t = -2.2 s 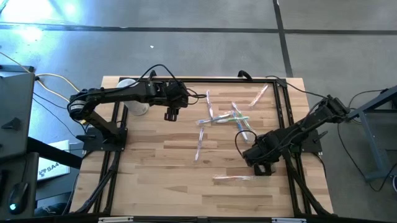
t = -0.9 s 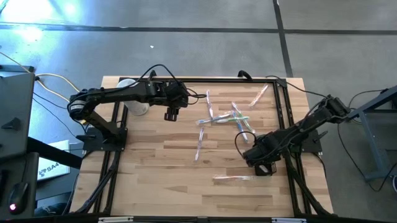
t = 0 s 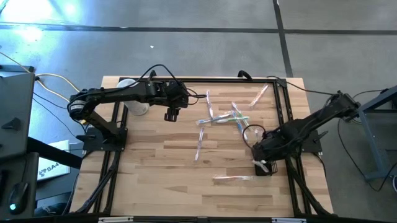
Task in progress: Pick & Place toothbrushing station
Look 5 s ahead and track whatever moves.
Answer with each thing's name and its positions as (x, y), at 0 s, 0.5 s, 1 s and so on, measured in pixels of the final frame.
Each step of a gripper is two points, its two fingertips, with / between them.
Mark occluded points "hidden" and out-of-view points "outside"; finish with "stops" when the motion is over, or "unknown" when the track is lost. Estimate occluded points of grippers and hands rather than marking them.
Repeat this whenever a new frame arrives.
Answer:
wrapped purple toothbrush: (199, 144) (199, 144) (199, 144) (199, 144) (199, 144) (199, 144) (199, 144) (197, 142) (196, 156) (197, 172) (202, 174)
robot's left gripper: (182, 97)/(180, 107) (182, 100)/(181, 111) (182, 115)/(180, 125) (193, 133)/(193, 143) (198, 138)/(201, 148) (197, 139)/(202, 147) (194, 140)/(197, 146) (190, 138)/(190, 139) (193, 155)/(193, 156) (201, 172)/(200, 172) (203, 177)/(202, 177)
robot's right gripper: (267, 161)/(271, 160) (270, 146)/(270, 146) (260, 126)/(260, 126) (251, 132)/(251, 131) (243, 130)/(249, 122) (235, 131)/(241, 123) (233, 133)/(239, 125) (233, 134)/(238, 126) (227, 147)/(231, 138) (214, 155)/(216, 146) (202, 169)/(201, 159)

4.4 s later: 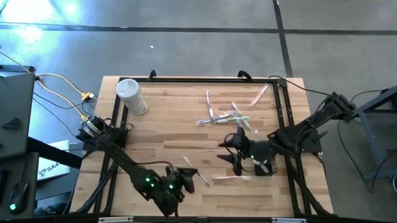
wrapped purple toothbrush: (197, 172) (201, 174) (205, 176) (209, 178) hidden hidden hidden (259, 139) (264, 139) (273, 138) (271, 140)
robot's left gripper: (197, 170)/(197, 169) (203, 176)/(202, 175) (207, 176)/(207, 175) (211, 176)/(211, 176) (212, 175)/(211, 174) (211, 177)/(208, 175) (210, 172)/(205, 170) (193, 161)/(187, 165) (185, 160)/(179, 166) (183, 165)/(176, 171) (184, 166)/(178, 171)
robot's right gripper: (216, 156)/(218, 146) (203, 169)/(202, 159) (202, 173)/(200, 163) (202, 173)/(200, 163) (201, 167)/(200, 166) (202, 164)/(201, 163) (213, 155)/(213, 154) (254, 131)/(254, 130) (269, 138)/(270, 137) (277, 135)/(277, 134) (272, 137)/(272, 136)

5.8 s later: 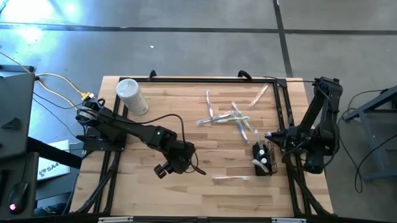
robot's left gripper: (184, 168)/(178, 173) (184, 168)/(178, 173) (187, 169)/(180, 174) (187, 169)/(180, 174) (187, 168)/(180, 174) (191, 182)/(185, 187) (213, 164)/(210, 171) (221, 163)/(218, 170) (222, 167)/(220, 175) (228, 169)/(227, 177) (226, 173)/(226, 180)
robot's right gripper: (265, 136)/(265, 135) (264, 137)/(264, 136) (263, 138)/(264, 135) (263, 140)/(265, 131) (266, 134)/(268, 127) (265, 149)/(266, 140) (261, 160)/(262, 151) (257, 154)/(260, 145) (254, 155)/(257, 146) (259, 171)/(259, 162) (260, 182)/(259, 173)

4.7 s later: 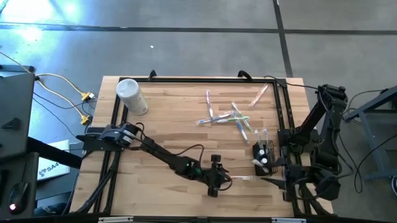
wrapped red toothbrush: (233, 178) (239, 178) (231, 177) (237, 203) (251, 210) (255, 209) stops
robot's left gripper: (229, 172)/(228, 180) (225, 172)/(225, 179) (225, 176)/(225, 177) (228, 199)/(228, 200) (244, 206)/(244, 207) (245, 206)/(245, 208) (247, 203)/(247, 204) stops
robot's right gripper: (260, 177)/(259, 168) (262, 190)/(259, 180) (267, 201)/(263, 192) (281, 211)/(276, 205) (271, 216)/(268, 209) (262, 199)/(261, 192) (265, 214)/(262, 206) (262, 213)/(260, 205) (258, 214)/(256, 207) (257, 208)/(256, 202) (256, 211)/(255, 206)

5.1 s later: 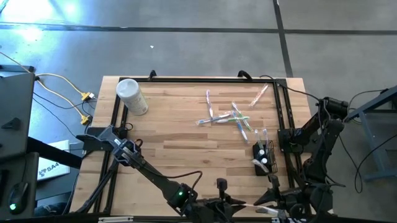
wrapped red toothbrush: (256, 207) (258, 205) (266, 201) (278, 168) (272, 162) (268, 166) stops
robot's left gripper: (247, 203)/(247, 204) (246, 200)/(246, 204) (246, 198)/(246, 208) (244, 197)/(244, 208) (242, 196)/(243, 208) (242, 196)/(243, 208) (242, 196)/(242, 208) (242, 196)/(242, 208) (242, 196)/(242, 208) (242, 196)/(242, 208) (233, 181)/(234, 191)
robot's right gripper: (256, 212)/(254, 206) (256, 209)/(255, 208) (265, 204)/(265, 203) (276, 169)/(276, 168) (270, 160)/(270, 159) (268, 162)/(269, 161) (267, 163)/(267, 162) (265, 165)/(265, 163) (264, 167)/(266, 163) (265, 170)/(268, 161) (276, 183)/(276, 174)

